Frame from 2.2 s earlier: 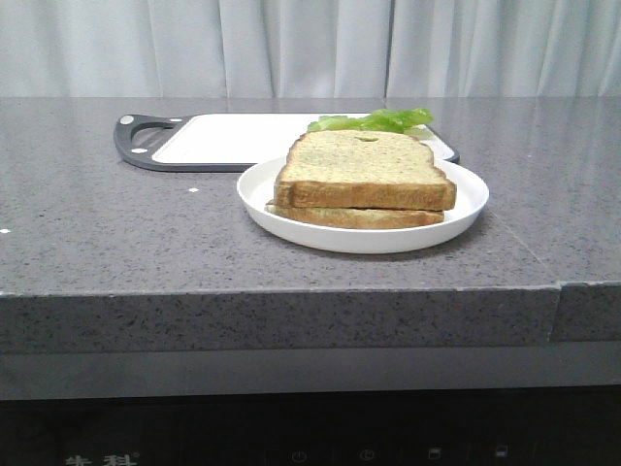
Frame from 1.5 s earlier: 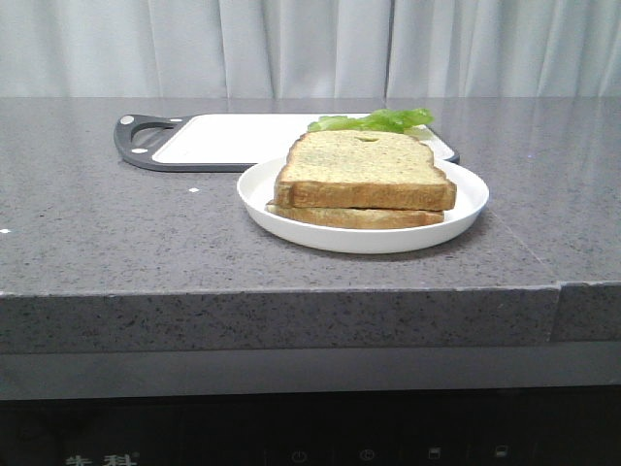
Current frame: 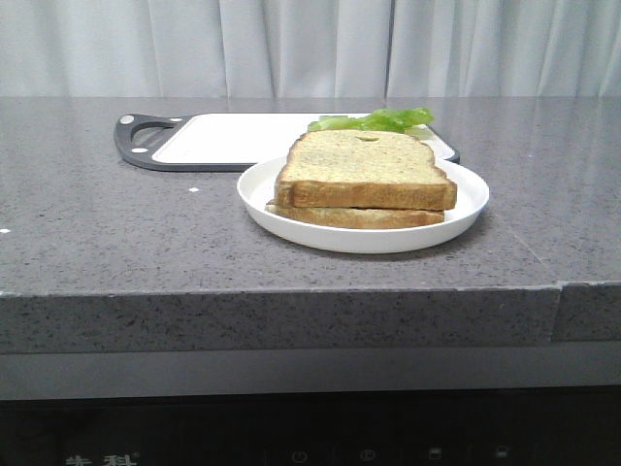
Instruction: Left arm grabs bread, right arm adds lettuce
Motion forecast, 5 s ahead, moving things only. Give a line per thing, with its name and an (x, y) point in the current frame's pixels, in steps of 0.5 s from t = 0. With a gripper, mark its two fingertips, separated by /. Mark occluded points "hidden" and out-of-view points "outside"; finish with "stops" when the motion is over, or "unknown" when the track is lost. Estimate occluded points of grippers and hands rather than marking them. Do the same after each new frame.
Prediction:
slice of bread: (365, 169) (365, 169) (365, 169) (365, 169) (366, 169) (363, 161) (346, 124) (292, 49) hidden hidden hidden
left gripper: outside outside outside (269, 162)/(351, 160) (285, 162)/(335, 159) (301, 148)/(319, 143) (304, 83)/(318, 76) outside outside outside outside
right gripper: outside outside outside outside outside outside outside outside outside (429, 61)/(481, 42) (379, 121)/(416, 100)

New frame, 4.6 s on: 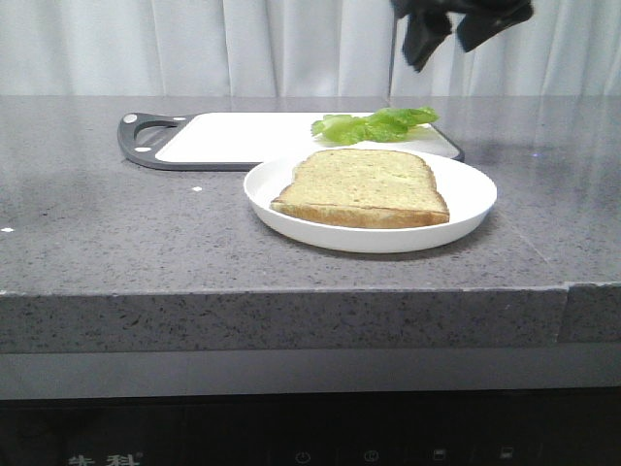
slice of bread: hidden hidden hidden hidden hidden hidden hidden (259, 36) (347, 99) (360, 135) (361, 141)
green lettuce leaf: (373, 126) (373, 126) (370, 127) (369, 131) (368, 136) (367, 141) (365, 149) (364, 158) (361, 166) (362, 175) (362, 177)
left gripper: outside outside outside outside outside outside outside outside (312, 73)/(326, 60) (300, 98)/(333, 69) outside
right gripper: (415, 70)/(465, 50) (373, 130)/(407, 110) (388, 133)/(398, 126) (389, 138)/(399, 133) (390, 143)/(401, 140) (390, 147)/(402, 146) outside outside outside outside outside

